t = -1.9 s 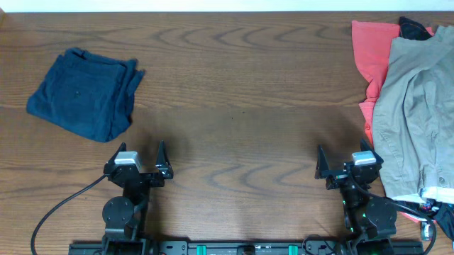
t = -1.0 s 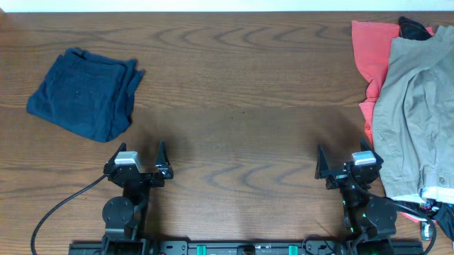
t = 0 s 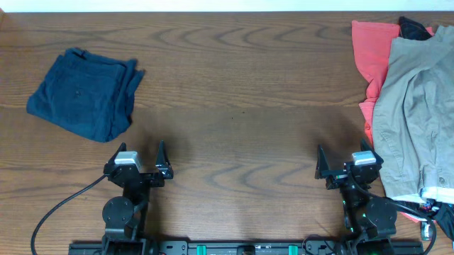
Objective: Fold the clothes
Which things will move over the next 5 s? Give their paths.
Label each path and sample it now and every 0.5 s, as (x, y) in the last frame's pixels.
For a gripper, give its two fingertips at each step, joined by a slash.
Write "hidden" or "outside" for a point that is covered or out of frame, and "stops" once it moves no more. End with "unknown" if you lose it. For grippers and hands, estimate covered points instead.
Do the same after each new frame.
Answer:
khaki shorts: (420, 117) (420, 117) (420, 117) (420, 117) (420, 117) (420, 117) (420, 117) (420, 117) (419, 114) (399, 116) (366, 125)
robot's left gripper: (125, 145)/(162, 143) (125, 145)/(162, 143) (127, 151)/(162, 148) (125, 156)/(162, 151) (131, 165)/(167, 159) stops
robot's right gripper: (320, 145)/(359, 139) (320, 145)/(359, 139) (319, 146)/(357, 140) (321, 144)/(359, 139) (324, 130)/(361, 127) (368, 144)/(386, 149) (378, 154)/(389, 158) (383, 155)/(383, 156) (382, 144)/(382, 144) (352, 108)/(352, 108) (279, 127)/(289, 113)

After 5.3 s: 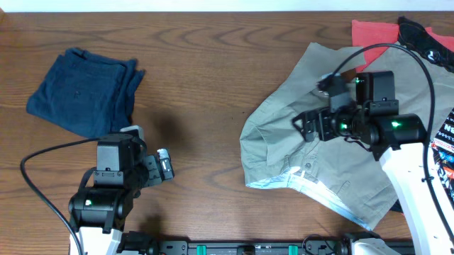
khaki shorts: (345, 131) (345, 131) (345, 131) (345, 131) (345, 131) (299, 131) (284, 129) (278, 127) (273, 125) stops
robot's left gripper: (133, 164)/(169, 157) (160, 162)/(189, 149) (207, 170)/(237, 164) (240, 179)/(260, 176) (250, 178)/(252, 178) (202, 152)/(203, 152) (146, 133)/(177, 119) (192, 160)/(222, 152) (218, 160)/(244, 153) (218, 144)/(240, 137) (217, 144)/(239, 136)
robot's right gripper: (293, 121)/(324, 112) (331, 126)/(367, 131) (334, 128)/(371, 135) (336, 129)/(372, 136) stops

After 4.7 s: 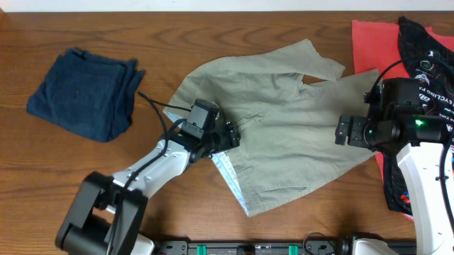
khaki shorts: (273, 125) (273, 125) (273, 125) (274, 124) (264, 133) (247, 145) (247, 145) (247, 145) (251, 143) (254, 141) (254, 139)
robot's left gripper: (218, 143)/(240, 136) (217, 140)/(239, 132) (220, 136)/(236, 130) (229, 134)/(230, 134) (203, 150)/(203, 149) (190, 177)/(191, 177) (190, 177)/(190, 176) (190, 177)/(190, 176) (171, 179)/(172, 179) (167, 173)/(168, 172) (170, 170)/(179, 167)
robot's right gripper: (338, 131)/(375, 138) (338, 132)/(375, 138) (337, 133)/(374, 140) (337, 134)/(374, 141) (338, 134)/(375, 141) (336, 121)/(364, 126) (295, 89)/(316, 84) (297, 93)/(300, 92) (314, 51)/(315, 51) (315, 78)/(346, 81) (331, 107)/(364, 111)

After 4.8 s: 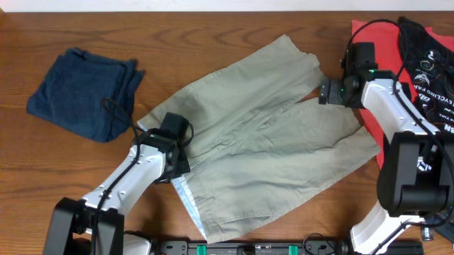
khaki shorts: (254, 141) (254, 137) (254, 133) (252, 127) (251, 127) (252, 126) (252, 122) (252, 116) stops
robot's left gripper: (170, 172)/(173, 172) (174, 162)/(183, 160) (179, 142)/(187, 139) (163, 121)/(170, 118) (158, 150)/(178, 141) (166, 161)/(186, 150) (178, 129)/(178, 129) (156, 127)/(185, 116) (152, 171)/(183, 156) (162, 181)/(179, 164) (171, 178)/(172, 177)
robot's right gripper: (325, 95)/(358, 99) (332, 125)/(362, 129) (324, 150)/(353, 158) (321, 155)/(351, 167) (316, 146)/(346, 159) (324, 136)/(357, 148) (325, 137)/(357, 149) (326, 139)/(359, 151) (329, 152)/(357, 174) (329, 164)/(353, 190) (329, 168)/(353, 196)

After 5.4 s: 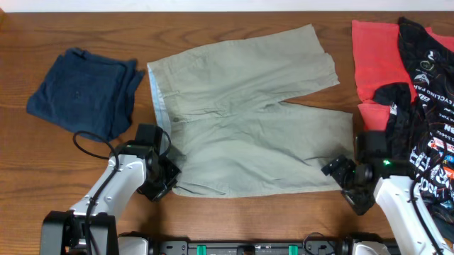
khaki shorts: (248, 118) (248, 118) (248, 118) (244, 129) (250, 129) (257, 120) (255, 111) (245, 107) stops
robot's left gripper: (171, 188)/(172, 187) (171, 188)/(172, 187) (172, 188)/(172, 188) (166, 196)/(167, 196) (159, 194)/(160, 194) (157, 163)/(158, 163) (150, 133)/(151, 132) (147, 116)/(148, 115) (128, 140)/(146, 117) (142, 140)/(160, 123) (155, 143)/(173, 130)
robot's right gripper: (328, 173)/(350, 201) (341, 166)/(357, 189) (350, 178)/(351, 180) (356, 166)/(356, 166) (388, 152)/(388, 152) (385, 108)/(385, 108) (348, 61)/(348, 61) (316, 48)/(316, 48) (296, 67)/(325, 73) (300, 91)/(308, 92) (300, 102)/(308, 102)

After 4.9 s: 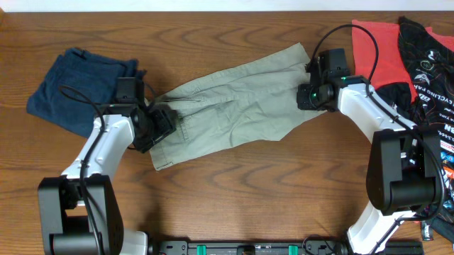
khaki shorts: (243, 106) (241, 107) (257, 135) stops
robot's left gripper: (155, 141)/(173, 128) (158, 153)/(176, 141) (154, 188)/(178, 175) (151, 170)/(174, 156) (171, 161)/(195, 153) (179, 169)/(203, 162) (179, 169)/(204, 162) (179, 168)/(204, 161) (179, 168)/(204, 161) (179, 168)/(205, 160) (159, 158)/(189, 147)
robot's right gripper: (299, 100)/(306, 100) (302, 111)/(311, 111) (331, 150)/(337, 152) (326, 121)/(333, 122) (277, 135)/(283, 134) (269, 124)/(275, 123) (269, 86)/(279, 86) (292, 77)/(305, 76) (283, 93)/(295, 93) (276, 93)/(295, 91) (286, 88)/(321, 84)

